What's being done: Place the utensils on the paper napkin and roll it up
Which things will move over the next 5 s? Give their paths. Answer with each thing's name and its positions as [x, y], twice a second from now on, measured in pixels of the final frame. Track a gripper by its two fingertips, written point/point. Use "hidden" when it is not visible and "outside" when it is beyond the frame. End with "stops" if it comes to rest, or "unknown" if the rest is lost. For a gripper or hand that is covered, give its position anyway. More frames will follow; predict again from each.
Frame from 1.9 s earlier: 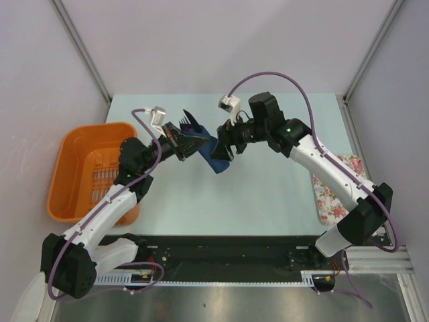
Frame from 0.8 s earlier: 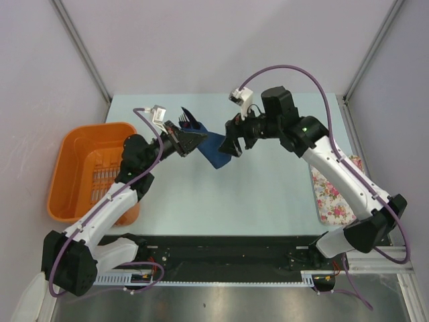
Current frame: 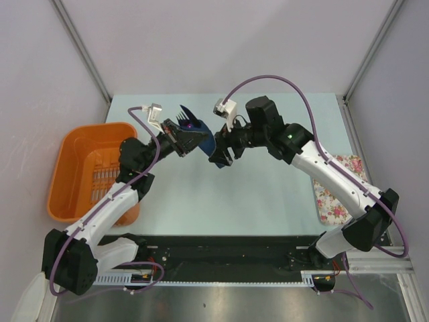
robot's left gripper: [209, 132]/[209, 132] [213, 135]/[213, 135] [215, 137]/[215, 137] [212, 137]/[215, 148] [215, 140]/[216, 147] [216, 144]/[216, 144] [213, 137]/[213, 137] [214, 135]/[214, 135] stops
robot's right gripper: [209, 159]/[217, 147] [212, 157]/[215, 150] [211, 158]/[211, 158] [212, 155]/[213, 155] [210, 158]/[210, 158] [211, 157]/[211, 157] [212, 156]/[216, 146] [211, 158]/[212, 156] [214, 159]/[218, 153] [211, 152]/[216, 143] [207, 152]/[208, 151]

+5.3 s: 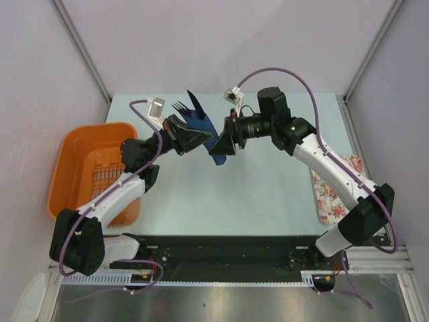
blue napkin roll with utensils: [202, 129] [203, 129] [204, 129] [205, 127] [240, 124] [317, 153] [322, 167] [324, 181] [325, 187] [327, 191] [328, 193]
robot's left gripper: [213, 133]/[213, 133] [214, 133]/[214, 133] [214, 132]/[214, 132] [214, 130]/[214, 135] [212, 135]/[214, 145] [211, 139]/[214, 152] stops
robot's right gripper: [209, 152]/[214, 144] [209, 147]/[217, 137] [207, 149]/[208, 147] [209, 148]/[209, 147] [243, 143]/[244, 142] [319, 171]/[320, 171] [325, 193]/[327, 194] [325, 198]/[326, 199] [322, 199]/[324, 202] [321, 200]/[327, 207] [320, 200]/[334, 209]

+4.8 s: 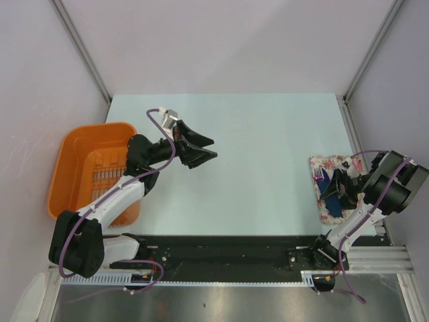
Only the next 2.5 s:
robot's left gripper: [214, 141]/[217, 153] [214, 141]/[217, 152] [213, 141]/[217, 153] [196, 120]/[208, 129] [161, 129]/[180, 132] unknown
robot's right gripper: [321, 199]/[332, 209] [320, 201]/[337, 208] [328, 195]/[347, 200] [314, 158]/[333, 158] [246, 148]/[262, 141] unknown

